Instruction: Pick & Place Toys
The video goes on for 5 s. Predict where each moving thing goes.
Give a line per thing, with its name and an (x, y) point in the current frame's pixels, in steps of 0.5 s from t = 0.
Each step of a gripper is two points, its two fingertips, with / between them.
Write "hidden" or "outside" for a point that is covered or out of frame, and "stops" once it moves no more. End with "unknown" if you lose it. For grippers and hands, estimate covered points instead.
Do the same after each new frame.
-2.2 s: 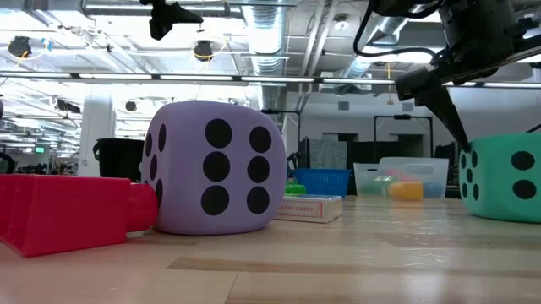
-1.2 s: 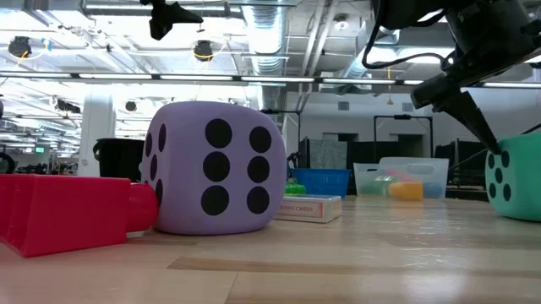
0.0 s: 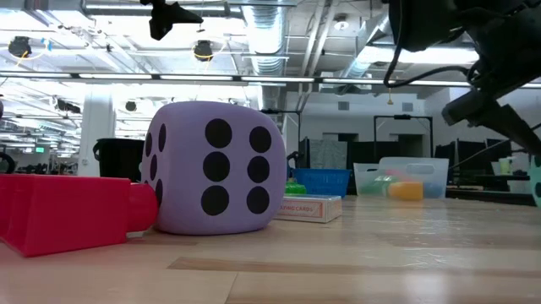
robot's right gripper: outside outside outside outside (516, 163)/outside (532, 153)/outside outside outside outside outside outside

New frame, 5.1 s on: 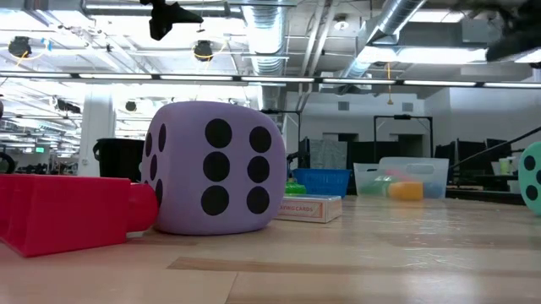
green foam die: (536, 178) (536, 177) (490, 177) (447, 177) (419, 177) (408, 177) (408, 177) (408, 177) (408, 177) (408, 177) (419, 169)
robot's right gripper: outside outside outside outside (457, 157)/(457, 157) (410, 93)/(410, 93) (413, 79)/(418, 83) (395, 86)/(426, 106) (383, 97)/(409, 116) (379, 112)/(399, 128) (406, 173)/(418, 179)

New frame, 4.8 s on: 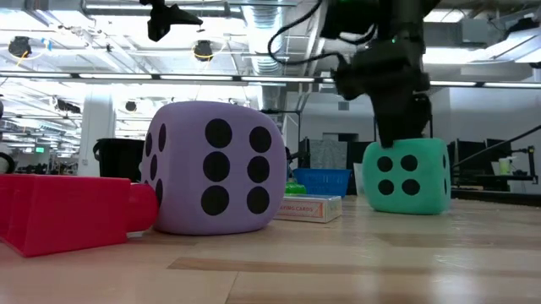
green foam die: (407, 177) (439, 159) (411, 95) (343, 71) (322, 102) (318, 107) (319, 117) (320, 125) (322, 141) (320, 156) (320, 156)
robot's right gripper: (389, 149)/(405, 161) (425, 158)/(439, 166) (394, 84)/(424, 106) (324, 55)/(350, 79) (305, 87)/(329, 105) (303, 101)/(330, 110) (301, 111)/(329, 121) (303, 117)/(330, 127) (304, 134)/(331, 143) (301, 148)/(328, 156) (304, 149)/(331, 157)

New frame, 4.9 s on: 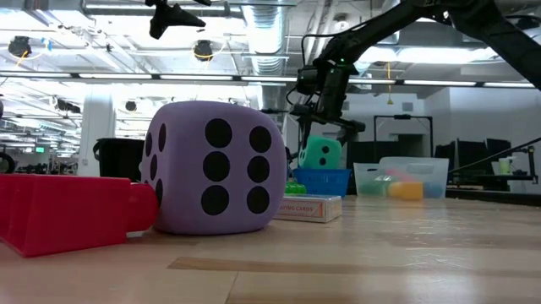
robot's right gripper: (304, 149)/(331, 157) (302, 148)/(330, 157) (302, 148)/(330, 157) (300, 147)/(331, 157) (300, 147)/(330, 157) (298, 146)/(328, 156) (298, 145)/(329, 156) (296, 144)/(327, 155) (292, 143)/(321, 154) (290, 140)/(318, 154) (301, 145)/(329, 155)

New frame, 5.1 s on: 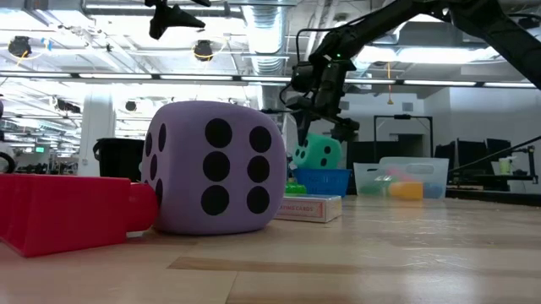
robot's left gripper: (206, 26)/(211, 7) (247, 85)/(254, 73) (288, 93)/(296, 82) (298, 118)/(307, 110) (305, 107)/(311, 103) (306, 111)/(306, 111) (305, 124)/(305, 124) (305, 125)/(305, 125) (300, 126)/(300, 126) (283, 123)/(283, 123) (293, 117)/(293, 117)
robot's right gripper: (300, 145)/(328, 155) (299, 145)/(329, 156) (295, 145)/(328, 155) (291, 143)/(323, 155) (292, 144)/(324, 155) (294, 144)/(327, 155) (296, 144)/(329, 155) (296, 144)/(328, 155) (301, 145)/(330, 156) (306, 144)/(322, 154) (298, 142)/(313, 152)

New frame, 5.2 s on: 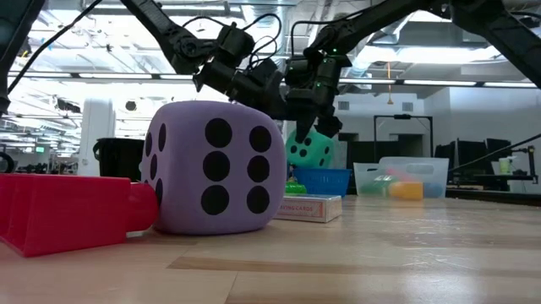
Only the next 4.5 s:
green foam die: (309, 150) (317, 151) (317, 140) (318, 131) (322, 131) (322, 133) (311, 129) (311, 132) (316, 129) (318, 128)
robot's left gripper: (297, 117)/(297, 117) (307, 125)/(307, 125) (303, 131)/(303, 131) (304, 126)/(304, 126) (304, 125)/(304, 125) (299, 127)/(299, 127) (304, 105)/(304, 105) (304, 95)/(304, 95) (303, 117)/(303, 117) (298, 140)/(298, 140)
robot's right gripper: (298, 142)/(314, 153) (309, 146)/(325, 154) (308, 139)/(323, 147) (316, 127)/(330, 136) (306, 121)/(321, 135) (307, 120)/(322, 135) (308, 121)/(322, 135) (302, 120)/(317, 134) stops

